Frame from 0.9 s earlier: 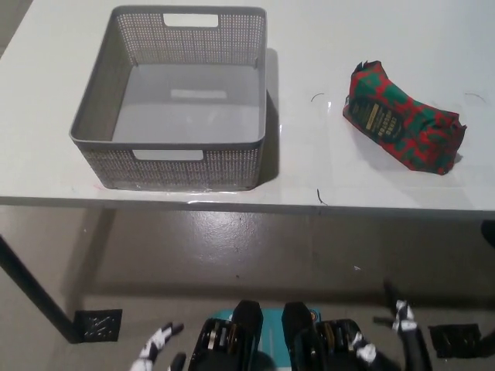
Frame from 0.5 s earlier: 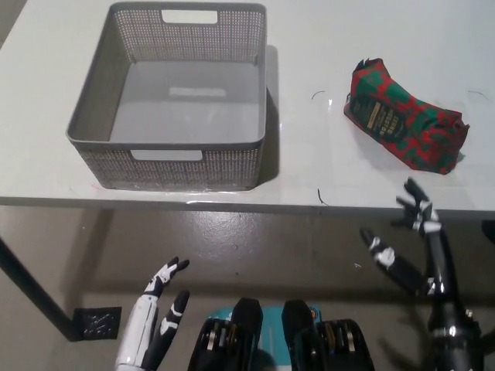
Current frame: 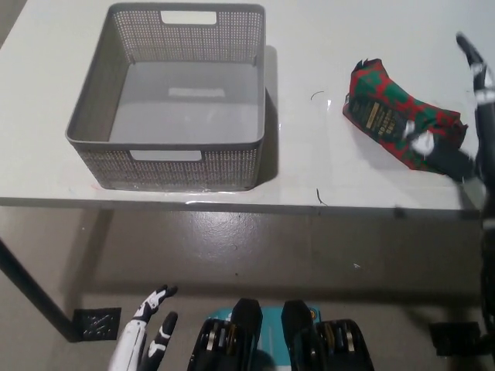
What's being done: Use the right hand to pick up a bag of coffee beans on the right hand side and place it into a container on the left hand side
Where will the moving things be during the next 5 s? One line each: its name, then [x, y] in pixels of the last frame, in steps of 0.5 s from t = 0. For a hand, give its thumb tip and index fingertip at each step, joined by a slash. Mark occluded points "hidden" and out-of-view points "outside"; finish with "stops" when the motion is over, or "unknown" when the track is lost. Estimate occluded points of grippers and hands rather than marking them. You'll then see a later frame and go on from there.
red and green coffee bag: [405, 120] [405, 120] [405, 120] [405, 120] [405, 119] [409, 118] [409, 116] [404, 111] [382, 76] [347, 24] [224, 2]
left hand: [173, 315]/[176, 290] [165, 329]/[168, 305] [150, 345]/[154, 318] [142, 349]/[148, 320] [139, 354]/[145, 323] [129, 365]/[136, 334] [117, 367]/[125, 333] [114, 362]/[121, 327] [115, 361]/[124, 328] [118, 360]/[126, 328] [129, 357]/[137, 325]
right hand: [398, 120]/[459, 36] [364, 20]/[418, 6] [358, 25]/[394, 0] [366, 74]/[386, 27] [372, 114]/[390, 64] [385, 129]/[401, 83] [393, 140]/[405, 95] [401, 124]/[408, 87] [377, 85]/[392, 48] [337, 20]/[360, 8] outside

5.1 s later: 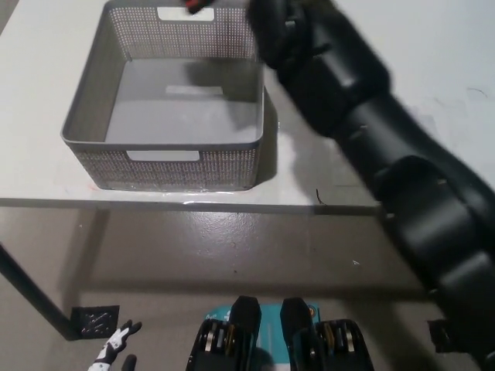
red and green coffee bag: [196, 1] [146, 23] [162, 89] [163, 116] stops
left hand: [131, 356]/[140, 325] [142, 354]/[150, 322] [144, 357]/[152, 326] [145, 356]/[154, 323] [145, 348]/[153, 317] [148, 345]/[155, 318] [135, 315]/[141, 289] [137, 263]/[144, 238] [144, 235]/[150, 214] [155, 241]/[158, 224] [169, 250]/[168, 234]
right hand: outside [101, 2]/[135, 0] [147, 15]/[167, 0] [163, 25]/[192, 0] [212, 138]/[242, 50] [279, 257]/[328, 176] [272, 304]/[315, 236] [273, 299]/[314, 232] [287, 274]/[323, 213] [310, 258]/[328, 214] [323, 256]/[329, 218]

